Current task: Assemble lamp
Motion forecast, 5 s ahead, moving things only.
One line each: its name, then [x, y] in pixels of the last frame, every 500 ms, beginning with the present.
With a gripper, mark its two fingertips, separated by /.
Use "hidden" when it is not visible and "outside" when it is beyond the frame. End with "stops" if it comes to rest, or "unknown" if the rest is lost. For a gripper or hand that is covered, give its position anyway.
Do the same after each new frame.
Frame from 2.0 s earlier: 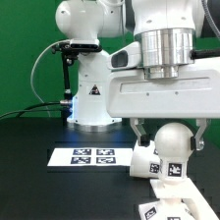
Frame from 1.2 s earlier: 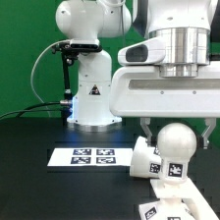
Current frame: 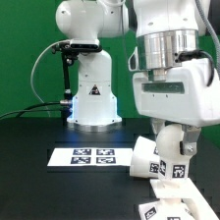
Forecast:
gripper: [167, 144]/[185, 151] [158, 142]/[199, 144] [154, 141]/[200, 142] [157, 147]/[193, 146] [156, 145]/[194, 148] [165, 143]/[190, 149] [160, 143]/[187, 150] [150, 143]/[193, 147] [151, 147]/[197, 147] [156, 149]/[193, 149] [154, 147]/[192, 152]

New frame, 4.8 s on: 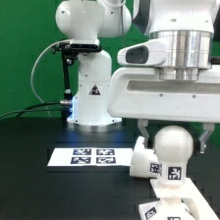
gripper: [154, 148]/[193, 150] [156, 145]/[186, 153] [156, 144]/[174, 154] [150, 145]/[192, 151] [145, 148]/[192, 149] [142, 150]/[188, 148] [153, 152]/[196, 149] [154, 151]/[192, 151] [150, 148]/[185, 154] [158, 145]/[174, 154] [152, 147]/[189, 155]

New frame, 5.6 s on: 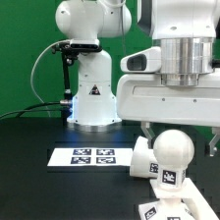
white lamp bulb: [173, 159] [171, 159] [167, 158] [169, 158] [168, 158] [166, 157] [169, 158] [171, 159] [172, 159] [175, 159] [172, 159]
gripper: [158, 149]/[204, 153] [145, 154]/[188, 151] [148, 155]/[183, 152] [150, 153]/[188, 154] [151, 148]/[184, 156] [158, 148]/[174, 159] [163, 148]/[172, 160] [159, 147]/[193, 157] [156, 150]/[199, 156] [157, 156]/[202, 155] [149, 157]/[191, 153]

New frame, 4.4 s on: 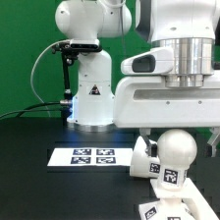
white lamp bulb: [175, 159] [173, 159] [170, 159] [169, 158] [171, 158] [171, 158] [169, 158] [167, 157] [165, 156] stops
white lamp base: [171, 208] [171, 208] [169, 208] [170, 208] [171, 208] [170, 208] [167, 207] [164, 207] [162, 206] stops
gripper: [158, 155]/[204, 154] [151, 157]/[194, 154] [151, 157]/[187, 153] [150, 155]/[188, 154] [153, 152]/[189, 159] [159, 152]/[186, 162] [161, 150]/[174, 161] [160, 146]/[180, 159] [170, 129]/[193, 140] [176, 122]/[206, 131] [187, 104]/outside

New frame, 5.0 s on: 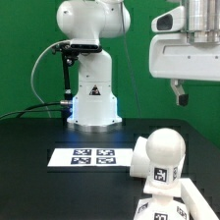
white lamp bulb: [165, 156] [165, 156] [165, 156] [165, 156] [162, 158] [159, 158] [159, 158] [157, 159] stops
white lamp base: [162, 206] [162, 206] [162, 206] [162, 206] [159, 207] [157, 208] [157, 208] [155, 208] stops
gripper: [187, 104]/outside [185, 109]/outside [189, 132]/outside [186, 140]/[210, 136] [176, 150]/[195, 145] [177, 161]/[194, 157] [172, 162]/[190, 158] [165, 160]/[186, 161] [166, 163]/[188, 167] [156, 161]/[179, 167] [160, 163]/[169, 165]

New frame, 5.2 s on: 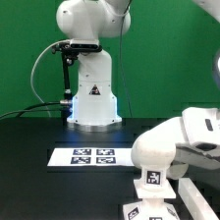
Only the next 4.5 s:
white lamp base: [153, 208] [153, 208] [153, 208] [153, 208] [153, 208] [153, 208] [153, 208] [153, 208] [151, 208] [149, 208]
white lamp shade: [158, 157] [152, 124] [138, 93] [145, 74] [149, 60] [154, 70] [156, 86] [159, 105] [156, 129] [151, 153]
gripper: [162, 163]/[167, 164] [149, 124]/[151, 124] [128, 100]/[131, 101] [130, 58]/[133, 58] [131, 40]/[134, 40] [134, 50]/[138, 51] [135, 54]/[139, 54] [140, 80]/[143, 80] [140, 107]/[143, 107] [130, 129]/[134, 129]

